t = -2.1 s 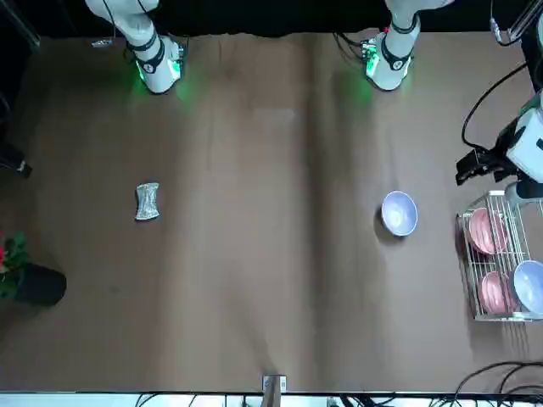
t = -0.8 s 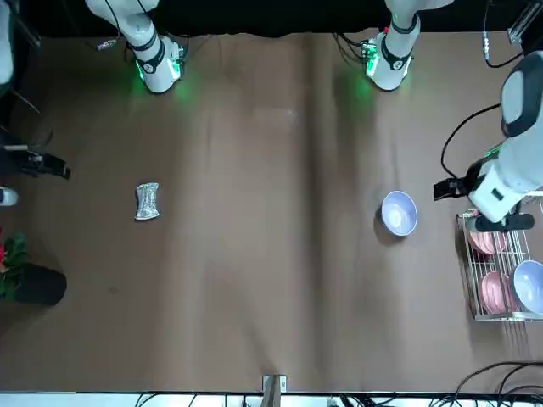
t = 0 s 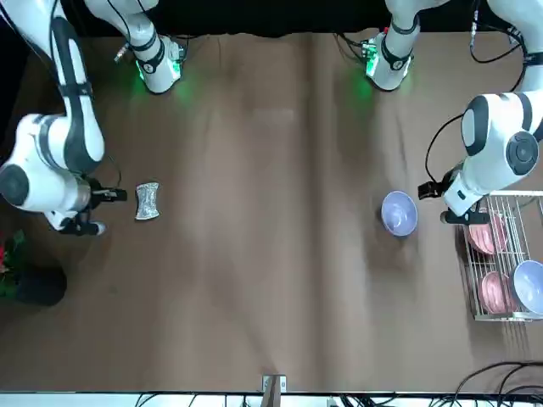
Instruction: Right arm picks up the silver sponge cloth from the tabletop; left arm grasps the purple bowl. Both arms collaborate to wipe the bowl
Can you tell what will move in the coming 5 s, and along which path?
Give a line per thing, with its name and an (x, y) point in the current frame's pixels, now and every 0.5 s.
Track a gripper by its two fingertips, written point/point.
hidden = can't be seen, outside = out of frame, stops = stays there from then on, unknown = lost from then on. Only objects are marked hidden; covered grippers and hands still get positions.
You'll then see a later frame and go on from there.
silver sponge cloth: (148, 201) (148, 201) (148, 201) (148, 201) (147, 201) (146, 202) (145, 207) (143, 213) (162, 213) (199, 208) (236, 202)
purple bowl: (399, 214) (399, 214) (399, 214) (399, 213) (395, 212) (377, 210) (339, 204) (301, 198) (278, 197) (267, 201) (256, 205)
left gripper: (126, 192)/(126, 200) (138, 197)/(138, 205) (146, 199)/(146, 207) (152, 199)/(151, 208) (153, 200)/(152, 207) (152, 202)/(151, 207) (149, 207)/(148, 212) (146, 212)/(145, 218) (164, 212)/(163, 218) (200, 209)/(199, 215) (237, 205)/(236, 211)
right gripper: (418, 187)/(420, 199) (409, 197)/(410, 208) (405, 201)/(408, 212) (407, 202)/(410, 211) (404, 204)/(407, 211) (387, 203)/(389, 209) (348, 196)/(350, 201) (308, 188)/(311, 194) (284, 187)/(286, 193) (271, 191)/(274, 197) (259, 195)/(262, 200)

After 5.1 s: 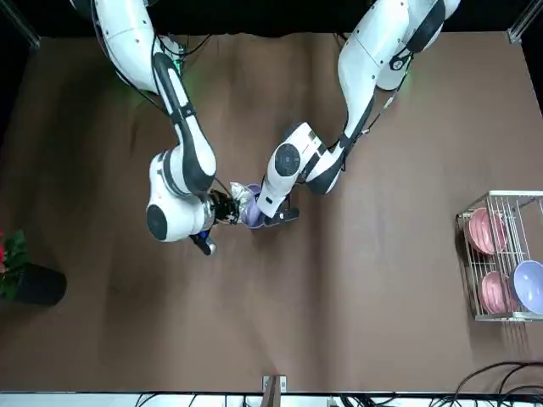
silver sponge cloth: (241, 202) (247, 201) (253, 200) (252, 200) (252, 199) (253, 203) (253, 206) (250, 199) (235, 201) (193, 209) (151, 217)
purple bowl: (255, 206) (255, 206) (255, 206) (254, 205) (253, 205) (253, 205) (254, 207) (254, 207) (262, 210) (288, 217) (313, 225)
left gripper: (242, 204)/(241, 210) (249, 203)/(249, 209) (255, 202)/(255, 208) (255, 201)/(255, 207) (255, 200)/(255, 206) (255, 204)/(255, 210) (256, 208)/(255, 214) (252, 201)/(252, 207) (236, 205)/(235, 211) (194, 211)/(193, 217) (153, 217)/(152, 223)
right gripper: (257, 196)/(260, 201) (258, 196)/(261, 201) (258, 196)/(261, 201) (257, 195)/(260, 200) (256, 195)/(259, 200) (256, 195)/(259, 200) (257, 196)/(260, 202) (256, 196)/(260, 201) (264, 200)/(268, 205) (292, 209)/(295, 214) (320, 218)/(322, 223)

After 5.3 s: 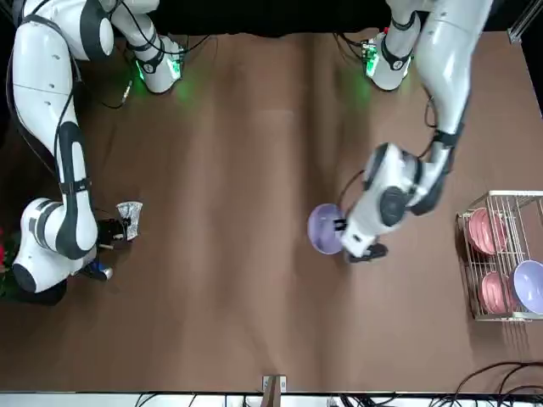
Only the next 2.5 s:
silver sponge cloth: (128, 221) (131, 237) stops
purple bowl: (327, 229) (372, 232) (396, 235) stops
left gripper: (131, 220)/(130, 226) (131, 230)/(128, 239) (117, 246)/(114, 255) (55, 208)/(52, 215) (42, 138)/(39, 146) (47, 129)/(44, 136)
right gripper: (334, 223)/(337, 228) (381, 228)/(384, 233) (406, 231)/(409, 236) (402, 231)/(404, 239) (417, 232)/(419, 244) (447, 204)/(448, 219)

